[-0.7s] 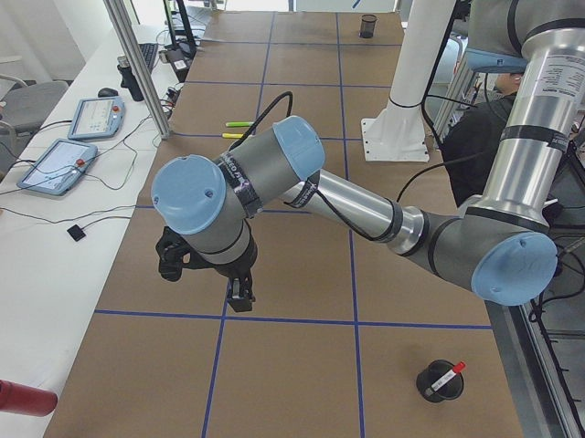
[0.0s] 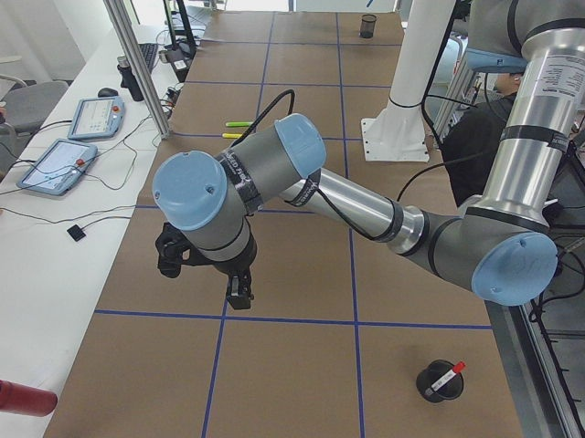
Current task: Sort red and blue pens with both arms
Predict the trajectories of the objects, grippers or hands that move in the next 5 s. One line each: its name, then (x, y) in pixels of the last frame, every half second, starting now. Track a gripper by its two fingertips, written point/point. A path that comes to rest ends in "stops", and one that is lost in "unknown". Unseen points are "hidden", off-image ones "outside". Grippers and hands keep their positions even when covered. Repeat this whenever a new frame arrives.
blue pen: (371, 1) (372, 4) (374, 6) (374, 10) (371, 17) (368, 24) stops
robot's left gripper: (248, 297)/(249, 253) (248, 296)/(249, 252) (248, 294)/(249, 251) (250, 297)/(250, 253) (251, 301)/(252, 257) (245, 307)/(247, 263) (234, 318)/(241, 274) (222, 327)/(235, 285) (217, 312)/(225, 274) (216, 329)/(225, 292) (220, 321)/(225, 287)
robot's right gripper: outside outside outside (384, 1)/(385, 0) (378, 0)/outside outside outside outside outside outside (279, 4)/outside

